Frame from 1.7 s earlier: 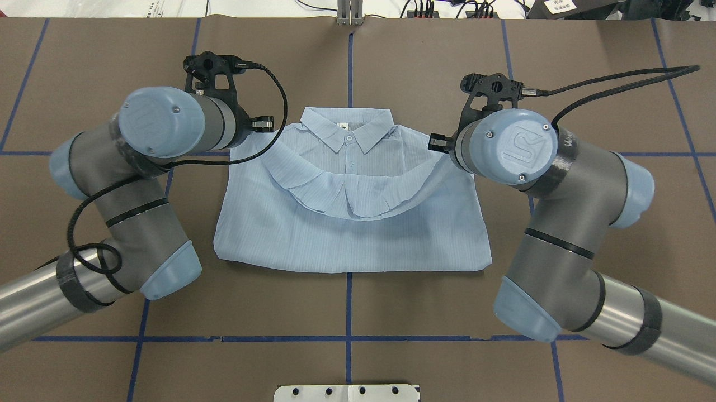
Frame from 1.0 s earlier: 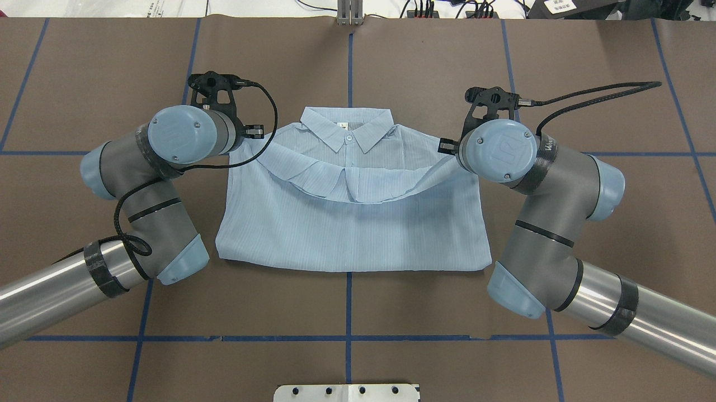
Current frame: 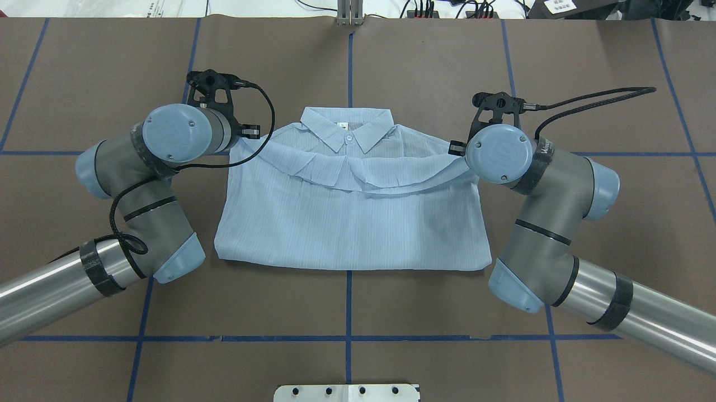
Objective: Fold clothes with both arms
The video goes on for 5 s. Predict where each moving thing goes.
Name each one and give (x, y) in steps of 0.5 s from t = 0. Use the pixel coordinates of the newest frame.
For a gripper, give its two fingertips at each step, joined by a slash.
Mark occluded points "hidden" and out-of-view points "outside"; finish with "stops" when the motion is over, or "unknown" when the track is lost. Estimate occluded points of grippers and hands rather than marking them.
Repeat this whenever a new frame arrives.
light blue collared shirt: (351, 198) (351, 198) (351, 198) (351, 198) (351, 198) (351, 198) (349, 198) (340, 197) (303, 183) (265, 161) (258, 155)
robot's left gripper: (238, 129)/(240, 129) (224, 131)/(248, 134) (199, 164)/(239, 171) (214, 220)/(253, 227) (214, 230)/(251, 236) (213, 240)/(247, 246) (229, 251)/(244, 254) (209, 239)/(210, 239) (160, 144)/(160, 144) (175, 59)/(176, 59) (182, 58)/(193, 62)
robot's right gripper: (478, 153)/(479, 153) (461, 148)/(489, 151) (453, 144)/(496, 147) (452, 143)/(495, 147) (451, 144)/(494, 148) (451, 145)/(495, 149) (451, 146)/(495, 150) (450, 147)/(493, 150) (443, 151)/(487, 154) (426, 154)/(469, 156) (406, 150)/(448, 154)

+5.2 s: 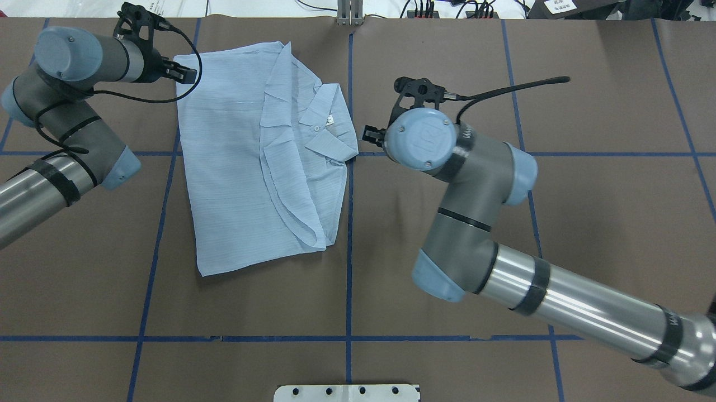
light blue collared shirt: (258, 155) (258, 155) (258, 155) (258, 155) (260, 156) (292, 168) (313, 173) (333, 177) (341, 179) stops
robot's right gripper: (377, 139)/(417, 149) (337, 136)/(369, 151) (335, 141)/(359, 154) (335, 147)/(357, 158) (341, 149)/(343, 151) (375, 159)/(377, 160) (424, 180)/(425, 181) (420, 172)/(445, 179) (391, 162)/(435, 167) (338, 169)/(379, 170) (325, 180)/(363, 178)

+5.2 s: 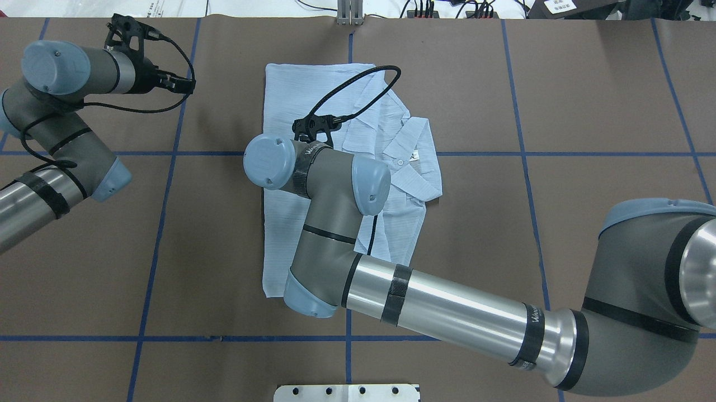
robot's left gripper: (160, 71)/(194, 84) (160, 71)/(194, 84) (160, 71)/(194, 85) (161, 72)/(195, 85) (159, 75)/(193, 89) (158, 77)/(192, 90) (161, 75)/(195, 88) (174, 100)/(208, 110) (204, 170)/(245, 176) (237, 249)/(280, 249) (252, 280)/(286, 280)
robot's right gripper: (330, 183)/(367, 179) (336, 189)/(373, 184) (342, 189)/(378, 184) (354, 191)/(389, 183) (415, 183)/(449, 168) (491, 166)/(530, 145) (473, 165)/(516, 148) (471, 177)/(513, 172) (472, 184)/(512, 186) stops

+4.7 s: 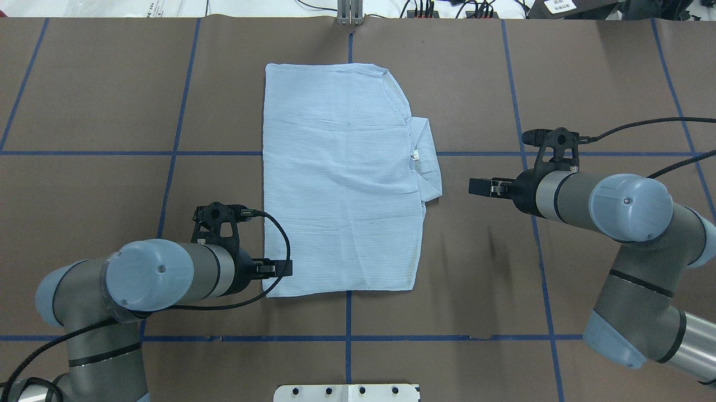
robot's left gripper: (244, 266)/(285, 266) (253, 283)/(286, 283) (258, 287)/(284, 287) (269, 287)/(280, 287) (275, 286)/(275, 286) (276, 286)/(277, 286) stops
robot's right gripper: (472, 184)/(511, 186) (472, 185)/(511, 187) (471, 186)/(511, 188) (471, 187)/(510, 189) (460, 188)/(500, 195) (404, 214)/(444, 235) (371, 248)/(403, 279) (366, 254)/(394, 284) (370, 260)/(395, 290) (367, 261)/(392, 290) (364, 261)/(388, 290)

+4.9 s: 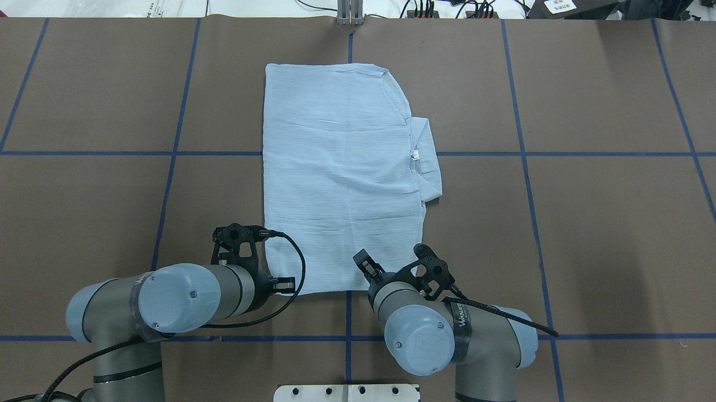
light blue collared shirt: (345, 180) (345, 180) (345, 180) (345, 178) (345, 178) (347, 183) (349, 209) (346, 213) (346, 197) (345, 192) (345, 189)
robot's left gripper: (280, 283)/(280, 283) (280, 283)/(280, 283) (280, 283)/(280, 283) (281, 283)/(281, 283) (282, 283)/(283, 283) (287, 281)/(287, 281) (269, 296)/(269, 296) (264, 258)/(264, 258) (270, 169)/(270, 169) (286, 129)/(287, 129) (283, 127)/(283, 127)
robot's right gripper: (364, 261)/(389, 290) (361, 260)/(383, 289) (365, 264)/(377, 281) (370, 269)/(370, 270) (370, 266)/(370, 266) (372, 263)/(372, 263) (382, 277)/(383, 278) (372, 255)/(373, 256) (364, 177)/(365, 178) (350, 131)/(351, 131) (356, 128)/(356, 129)

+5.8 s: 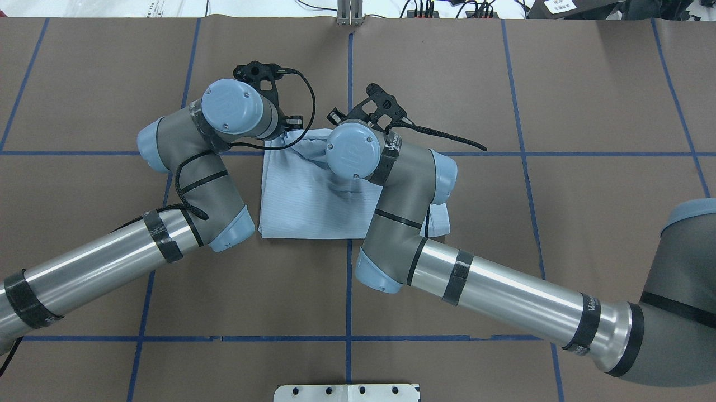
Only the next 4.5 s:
robot's left gripper: (283, 128)/(283, 128) (275, 121)/(297, 122) (267, 120)/(304, 123) (272, 137)/(309, 142) (272, 133)/(309, 139) (268, 122)/(305, 124) (265, 117)/(302, 117) (248, 110)/(288, 114) (131, 94)/(176, 113) outside
robot's right gripper: (355, 130)/(356, 131) (340, 117)/(366, 134) (349, 109)/(386, 125) (374, 111)/(412, 122) (376, 111)/(414, 122) (378, 112)/(416, 123) (379, 113)/(417, 124) (410, 112)/(449, 120) (523, 120)/(566, 117) (708, 134)/outside

